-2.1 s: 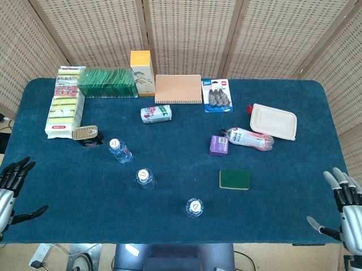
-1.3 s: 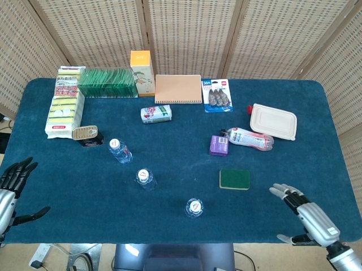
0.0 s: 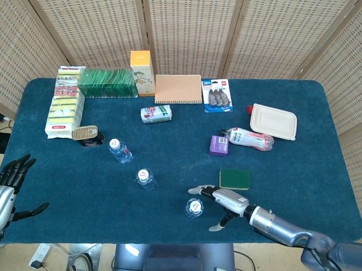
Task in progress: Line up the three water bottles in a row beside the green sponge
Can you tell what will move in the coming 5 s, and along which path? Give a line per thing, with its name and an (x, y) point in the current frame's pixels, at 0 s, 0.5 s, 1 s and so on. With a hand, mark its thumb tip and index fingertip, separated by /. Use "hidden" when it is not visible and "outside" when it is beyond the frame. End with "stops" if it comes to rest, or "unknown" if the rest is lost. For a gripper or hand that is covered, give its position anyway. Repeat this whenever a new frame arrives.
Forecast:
clear water bottle with white cap: (195, 208) (197, 217) (199, 203) (199, 181) (195, 173) (202, 174) (208, 176) (212, 177) stops
left robot hand: (49, 203)/(36, 159) (46, 202)/(32, 158) (46, 204)/(32, 159) (46, 205)/(32, 160) (44, 204)/(28, 160) (44, 205)/(28, 160) (43, 206)/(28, 161) (41, 207)/(25, 161) (47, 210)/(34, 164) (68, 217)/(66, 169) (98, 209)/(100, 163)
right robot hand: (209, 230)/(188, 191) (202, 227)/(190, 207) (203, 213)/(195, 194) (202, 191)/(198, 173) (196, 182)/(194, 167) (202, 183)/(201, 166) (208, 185)/(204, 164) (217, 188)/(211, 155) (242, 199)/(240, 155) (283, 213)/(287, 167) (313, 216)/(330, 176)

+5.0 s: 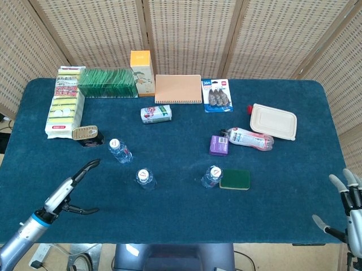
clear water bottle with white cap: (146, 179) (146, 179) (146, 179) (147, 181) (158, 177) (179, 174) (191, 175) (191, 177) (186, 178) (180, 177) (180, 178)
left robot hand: (98, 209)/(100, 163) (124, 202)/(125, 159) (149, 195)/(149, 156) (159, 187)/(162, 175) (170, 183)/(172, 174) (189, 180)/(191, 172) (199, 181)/(201, 173) (199, 184)/(201, 165) (192, 184)/(195, 148) (181, 180)/(181, 143) (171, 178)/(170, 136)
right robot hand: (313, 216)/(330, 176) (314, 216)/(332, 176) (315, 217)/(333, 177) (317, 217)/(338, 177) (315, 217)/(335, 177) (314, 217)/(333, 177) (314, 216)/(333, 176) (314, 216)/(333, 176) (313, 217)/(331, 176) (311, 219)/(327, 178) (308, 220)/(323, 179)

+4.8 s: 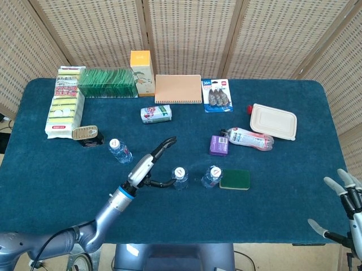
clear water bottle with white cap: (121, 151) (121, 151) (121, 151) (121, 151) (121, 151) (121, 151) (123, 154) (138, 170) (152, 179) (158, 181) (159, 181)
left robot hand: (176, 180)/(176, 141) (162, 176)/(158, 128) (106, 156)/(88, 110) (106, 161)/(94, 126) (120, 164)/(111, 134) (129, 157)/(122, 131) (131, 156)/(131, 146) (146, 172)/(149, 168) (160, 184)/(162, 177) (166, 186)/(167, 178) (166, 187)/(170, 176)
right robot hand: (308, 220)/(324, 178) (307, 220)/(322, 179) (301, 224)/(313, 182) (298, 224)/(309, 182) (296, 223)/(307, 182) (298, 222)/(308, 180) (297, 223)/(308, 180) (298, 223)/(309, 181) (299, 223)/(310, 181) stops

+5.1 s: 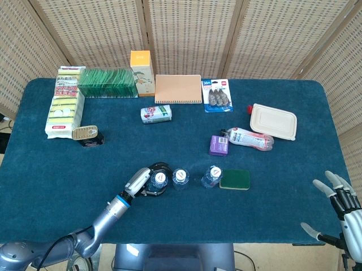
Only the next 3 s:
clear water bottle with white cap: (159, 181) (155, 182) (144, 181) stops
left robot hand: (166, 187)/(170, 176) (162, 190)/(168, 160) (153, 189)/(154, 156) (153, 194)/(154, 157) (129, 199)/(127, 159) (89, 203)/(81, 162) (50, 207)/(36, 164)

